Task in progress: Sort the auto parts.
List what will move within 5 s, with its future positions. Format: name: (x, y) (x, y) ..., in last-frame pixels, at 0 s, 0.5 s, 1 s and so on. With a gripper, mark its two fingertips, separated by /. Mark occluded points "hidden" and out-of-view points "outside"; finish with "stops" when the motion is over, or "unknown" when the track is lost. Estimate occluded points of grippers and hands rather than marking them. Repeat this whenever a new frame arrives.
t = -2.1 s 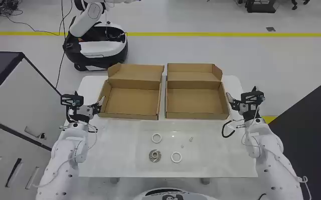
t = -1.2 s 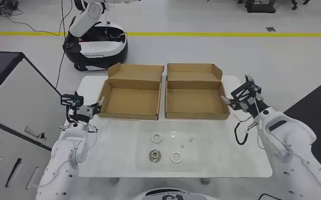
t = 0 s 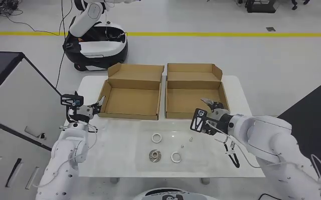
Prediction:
robot's right gripper: (195, 131)/(205, 97) (194, 143)/(202, 109) (196, 150)/(201, 115) (192, 152)/(195, 119) (189, 153)/(192, 120) (190, 154)/(192, 121) (191, 159)/(192, 128) (190, 155)/(191, 126) (189, 153)/(191, 126) (189, 148)/(191, 131) (190, 145)/(192, 132)

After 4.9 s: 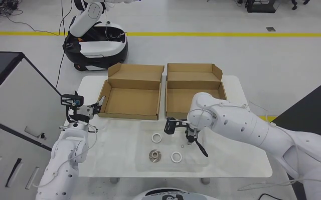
silver hex bolt: hidden hidden (191, 140) (189, 140) (186, 140) (183, 140) (189, 138) (193, 135) (187, 136) (185, 136) (180, 134)
robot's right gripper: (189, 145)/(191, 132) (191, 143)/(193, 132) (192, 140)/(193, 134) (192, 136)/(193, 136) (189, 137)/(189, 136) (183, 138)/(183, 138) (189, 136)/(189, 136) (196, 133)/(196, 132) (189, 134)/(189, 134) (189, 134)/(189, 134) (186, 132)/(186, 132)

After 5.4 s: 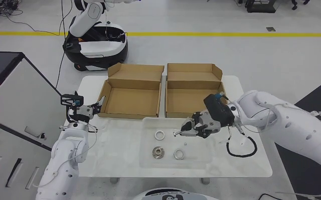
silver hex bolt: (177, 133) (181, 125) (186, 130) (189, 134) (190, 135) (195, 128) (223, 126) (213, 123) (203, 120) (216, 116) (236, 113)
robot's right gripper: (179, 133)/(179, 132) (184, 125)/(183, 124) (189, 129)/(189, 128) (192, 134)/(192, 133) (193, 133)/(192, 133) (197, 127)/(196, 127) (221, 126)/(220, 125) (235, 129)/(234, 128) (204, 120)/(203, 120) (228, 120)/(226, 119) (234, 121)/(233, 121)

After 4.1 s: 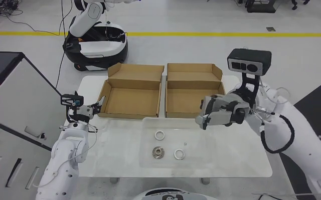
silver hex bolt: (201, 119) (220, 116) (240, 112) (223, 109) (204, 110) (210, 117) (219, 115) (215, 110) (199, 87) (192, 70) (192, 63)
robot's right gripper: (202, 120)/(201, 119) (233, 121)/(232, 120) (236, 118)/(235, 118) (236, 113)/(234, 112) (198, 113)/(197, 113) (212, 120)/(211, 120) (218, 119)/(217, 119) (218, 119)/(217, 119) (208, 101)/(207, 101) (196, 72)/(196, 71) (194, 66)/(194, 65)

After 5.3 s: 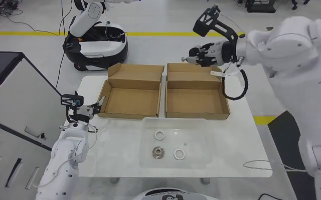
silver hex bolt: (185, 59) (191, 73) (198, 89) (204, 95) (209, 100) (213, 104) (211, 98) (207, 98) (205, 98) stops
robot's right gripper: (188, 59)/(188, 59) (194, 72)/(194, 72) (200, 87)/(200, 87) (205, 95)/(205, 94) (211, 99)/(211, 98) (215, 102)/(215, 102) (210, 96)/(211, 95) (207, 97)/(207, 97) (204, 98)/(206, 96) (194, 96)/(210, 80) (199, 99)/(211, 80)

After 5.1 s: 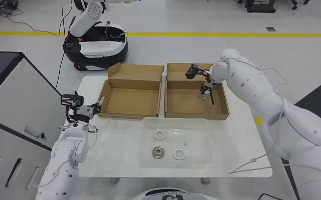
robot's right gripper: (198, 99)/(210, 80) (197, 107)/(208, 83) (196, 121)/(204, 93) (196, 123)/(203, 95) (192, 130)/(195, 98) (183, 144)/(183, 112) (182, 146)/(183, 114) (182, 154)/(185, 124) (183, 155)/(186, 131) (184, 150)/(187, 136) (183, 148)/(186, 136)

